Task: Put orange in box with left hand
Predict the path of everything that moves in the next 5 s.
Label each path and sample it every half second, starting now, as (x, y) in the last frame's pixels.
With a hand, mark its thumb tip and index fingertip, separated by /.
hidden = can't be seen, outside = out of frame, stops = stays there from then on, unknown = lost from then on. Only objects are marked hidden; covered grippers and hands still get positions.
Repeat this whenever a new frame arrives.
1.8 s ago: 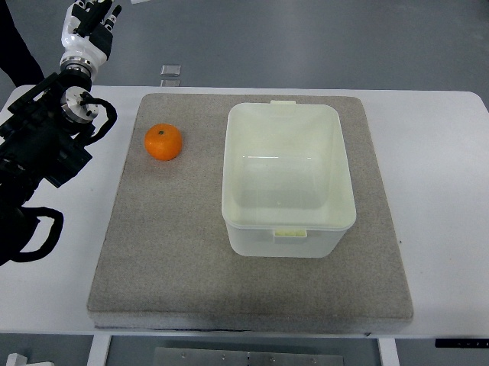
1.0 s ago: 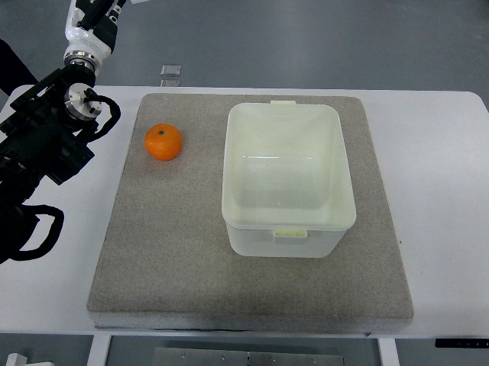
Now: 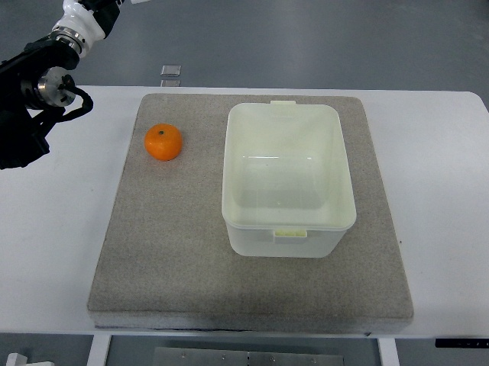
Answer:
orange: (164, 142) (164, 142) (164, 142) (164, 142) (164, 142) (163, 142) (160, 144) (156, 147) (154, 147) stops
black and white robot hand: outside (170, 66)/(167, 9) (164, 94)/(176, 37) (157, 130)/(194, 84) (144, 146)/(189, 107) (133, 158)/(181, 123) (131, 166)/(179, 133) (134, 167)/(180, 133) (136, 168)/(181, 133) (138, 169)/(180, 137) (141, 169)/(177, 142)

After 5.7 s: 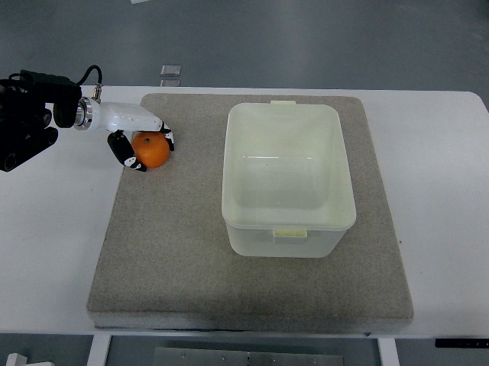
orange: (151, 149) (172, 122) (191, 59) (222, 62) (256, 87) (266, 117) (262, 126) (260, 135) (251, 160) (250, 168) (250, 172)
black and white robot hand: (145, 170)/(173, 149) (172, 145)/(195, 119) (201, 80)/(211, 44) (231, 83)/(244, 47) (262, 110)/(283, 74) (267, 140)/(296, 107) (261, 149)/(292, 120) (263, 149)/(297, 108) (261, 153)/(304, 91) outside outside

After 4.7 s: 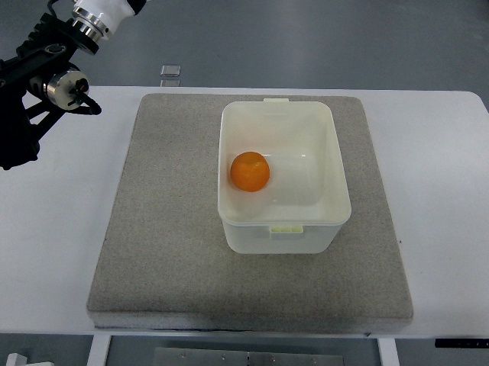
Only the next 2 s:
black and white robot hand: outside outside (164, 2)/(131, 0) (144, 0)/(122, 0) (132, 1)/(112, 0)

